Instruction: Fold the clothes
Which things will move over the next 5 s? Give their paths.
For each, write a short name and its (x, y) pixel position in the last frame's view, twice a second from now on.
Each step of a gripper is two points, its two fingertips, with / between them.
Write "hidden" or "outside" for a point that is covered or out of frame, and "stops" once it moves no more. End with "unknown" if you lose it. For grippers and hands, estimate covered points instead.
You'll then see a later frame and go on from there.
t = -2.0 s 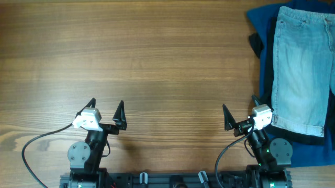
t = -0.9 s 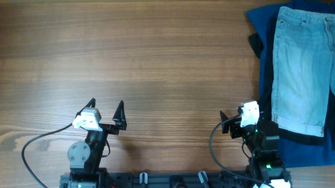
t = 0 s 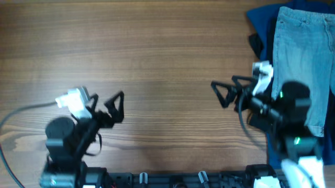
light blue denim shorts: (306, 70) (305, 69) (303, 70) (301, 72) (258, 81) (204, 93) (193, 93) (183, 95) (114, 80) (108, 81) (108, 81)
robot's left gripper: (97, 94)/(121, 92) (97, 76)/(122, 66) (97, 78)/(122, 68) (98, 79)/(121, 70) (80, 79)/(109, 69) (66, 82)/(93, 72) (70, 85)/(94, 77) (103, 92)/(122, 87) (56, 93)/(57, 91) (70, 81)/(83, 73) (74, 84)/(86, 76)
robot's right gripper: (214, 81)/(233, 77) (255, 56)/(277, 67) (271, 66)/(283, 76) (285, 66)/(285, 66) (194, 48)/(194, 48) (185, 53)/(190, 53) (125, 93)/(125, 93) (181, 63)/(203, 64) (192, 82)/(196, 82) (190, 61)/(198, 63) (110, 112)/(114, 110)

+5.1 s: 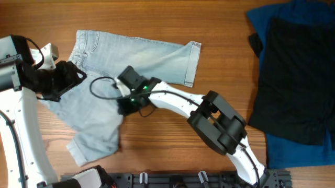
light blue denim shorts: (108, 81) (153, 61) (149, 70) (149, 70) (149, 70) (150, 70) (151, 70) (148, 71) (145, 67) (139, 65) (138, 66)
robot's left gripper: (73, 83)/(86, 75) (71, 83)/(85, 75) (71, 85)/(86, 75) (71, 85)/(86, 76) (71, 86)/(87, 76) (115, 105)/(134, 101) (135, 123)/(136, 122) (104, 131)/(104, 130) (83, 103)/(83, 103) (73, 82)/(76, 79) (74, 96)/(84, 84)
robot's right gripper: (120, 112)/(120, 112) (140, 80)/(141, 80) (185, 63)/(197, 62) (182, 80)/(194, 78) (206, 82)/(206, 82) (238, 48)/(239, 48) (239, 50)/(240, 50) (235, 69)/(236, 69) (222, 16)/(223, 17) (192, 19)/(195, 21) (201, 38)/(214, 41)

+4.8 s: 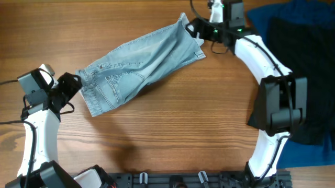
light blue denim shorts: (138, 66) (137, 66) (160, 79) (167, 81) (167, 81) (166, 81) (162, 81) (157, 80) (156, 77) (159, 74) (158, 75)
robot's left gripper: (70, 88)/(79, 77) (77, 103)/(89, 89) (82, 105)/(96, 92) (91, 74)/(107, 69) (86, 65)/(86, 65) (107, 62)/(115, 60) (100, 62)/(100, 62) (92, 62)/(92, 62) (92, 62)/(92, 62) (86, 60)/(88, 58) (91, 92)/(106, 80)
robot's right gripper: (188, 28)/(203, 31) (187, 48)/(198, 50) (219, 73)/(225, 74) (207, 61)/(219, 62) (195, 66)/(204, 67) (193, 64)/(205, 64) (207, 59)/(220, 60) (210, 51)/(223, 52) (218, 58)/(218, 58) (225, 47)/(229, 48) (229, 72)/(239, 76)

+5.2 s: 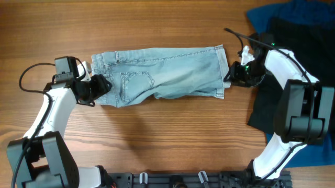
light blue denim shorts: (158, 75) (150, 80) (144, 84) (152, 86) (158, 87) (155, 89) (150, 96) (157, 100) stops
robot's left gripper: (100, 92)/(111, 85) (96, 88)/(96, 88) (75, 92)/(85, 84) (81, 90)/(81, 90) (78, 99)/(97, 86) (114, 84)/(114, 84) (96, 63)/(97, 63) (167, 88)/(184, 90) (133, 74)/(142, 73) (140, 103)/(146, 102) (125, 122)/(134, 118)
robot's right gripper: (225, 80)/(232, 83) (230, 83)/(230, 83) (225, 83)/(237, 87) (206, 98)/(206, 98) (219, 96)/(235, 101) (221, 89)/(238, 94) (221, 89)/(238, 94) (220, 89)/(236, 95) (198, 77)/(205, 78) (185, 111)/(190, 110) (186, 111)/(190, 110)

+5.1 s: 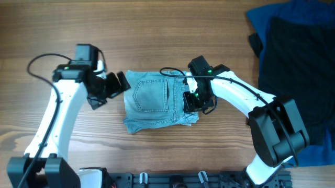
light blue denim shorts: (159, 100) (159, 100) (132, 78) (103, 75) (74, 79) (74, 79) (69, 68) (66, 63) stops
robot's left gripper: (109, 102)/(131, 89) (124, 101)/(141, 89) (130, 83)/(130, 83) (56, 83)/(56, 82) (30, 91)/(30, 91) (90, 77)/(90, 77) (83, 56)/(84, 55) (59, 51)/(70, 47) (53, 90)/(86, 82) stops
robot's right gripper: (186, 112)/(191, 111) (186, 111)/(191, 111) (185, 100)/(190, 100) (185, 84)/(191, 83) (184, 83)/(190, 82) (181, 75)/(188, 75) (180, 74)/(188, 74) (179, 58)/(193, 57) (193, 47)/(220, 46) (194, 57)/(216, 56) (220, 60)/(252, 43)

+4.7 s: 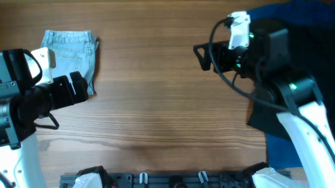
robot's left gripper: (52, 91)/(86, 83) (52, 91)/(86, 83) (52, 91)/(86, 83) (52, 91)/(86, 83) (52, 91)/(86, 83) (49, 82)/(83, 74) (66, 83)/(101, 83) (84, 102)/(114, 103) (91, 104)/(119, 106) stops
robot's right gripper: (196, 47)/(221, 41) (225, 75)/(253, 63) (227, 102)/(253, 94) (224, 105)/(249, 99) stops

